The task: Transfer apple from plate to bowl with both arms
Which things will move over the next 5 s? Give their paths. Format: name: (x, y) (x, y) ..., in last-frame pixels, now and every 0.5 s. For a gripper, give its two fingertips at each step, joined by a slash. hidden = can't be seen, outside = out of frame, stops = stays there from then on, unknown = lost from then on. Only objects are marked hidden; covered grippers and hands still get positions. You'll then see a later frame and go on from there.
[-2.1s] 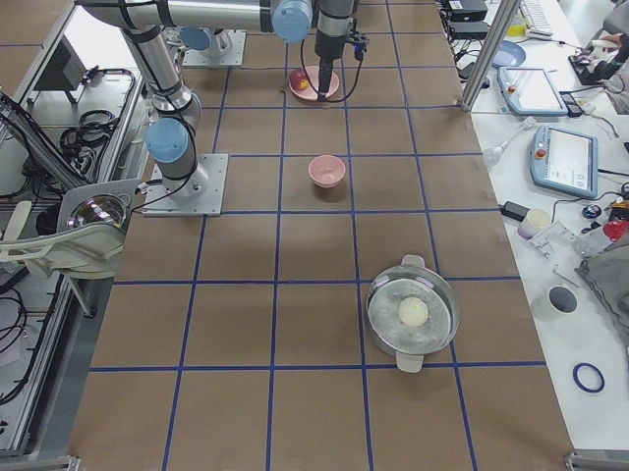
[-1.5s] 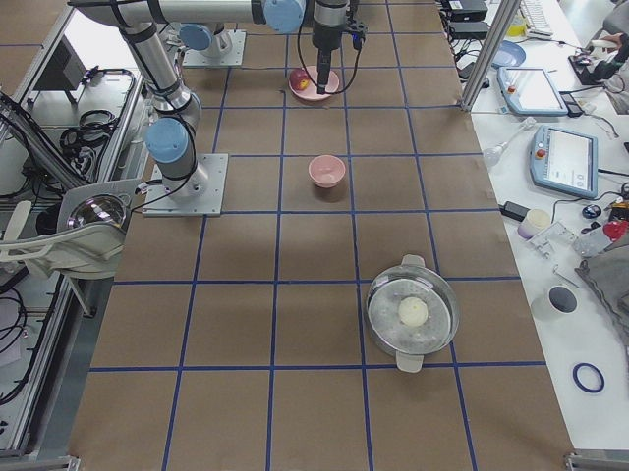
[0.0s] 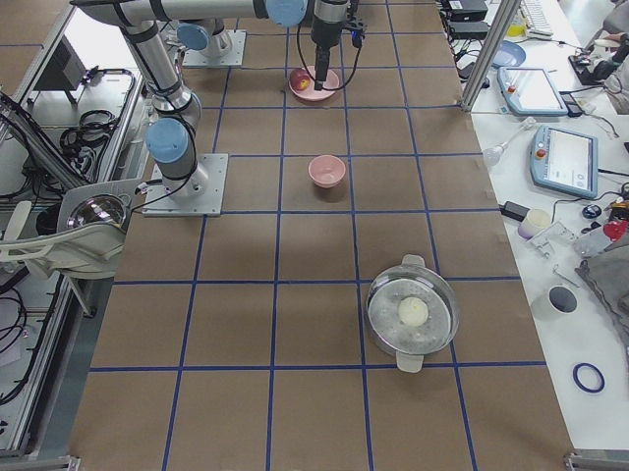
left gripper: outside outside (297, 65)/(302, 70) (297, 69)/(303, 75) (297, 74)/(305, 80) (297, 76)/(306, 81) (298, 73)/(307, 78) (300, 67)/(309, 73) (302, 61)/(311, 67) (311, 59)/(320, 65) (320, 58)/(329, 63)
right gripper: (318, 90)/(322, 84) (323, 99)/(327, 93) (328, 110)/(332, 103) (332, 144)/(336, 135) (336, 177)/(340, 167) (335, 188)/(338, 181) (333, 176)/(335, 171) (331, 154)/(333, 150) (330, 133)/(332, 130) (334, 136)/(336, 130) (337, 138)/(340, 131)

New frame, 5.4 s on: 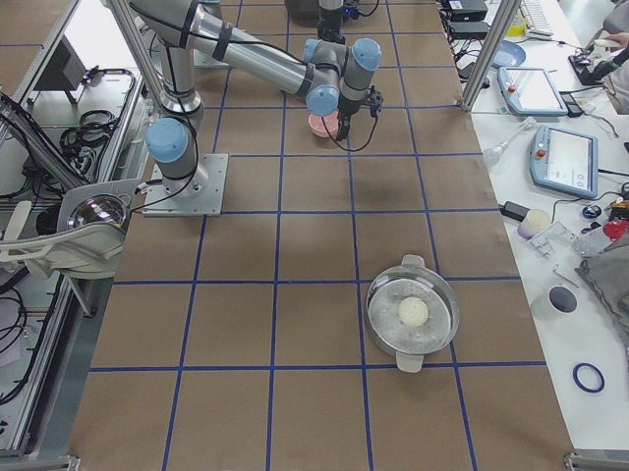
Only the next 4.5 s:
red apple: hidden hidden (324, 106) (325, 112) (326, 118) stops
left gripper: (326, 57)/(335, 62) (323, 80)/(334, 86) (321, 102)/(333, 108) (322, 104)/(334, 110) (323, 106)/(336, 111) (324, 101)/(335, 106) (325, 90)/(334, 95) (325, 80)/(332, 86) outside outside
right gripper: (340, 140)/(343, 132) (345, 139)/(347, 130) (349, 138)/(351, 129) (349, 137)/(351, 128) (350, 136)/(352, 127) (348, 127)/(349, 118) (344, 112)/(345, 104) (340, 98)/(341, 91) (338, 92)/(339, 85) (336, 86)/(337, 79)

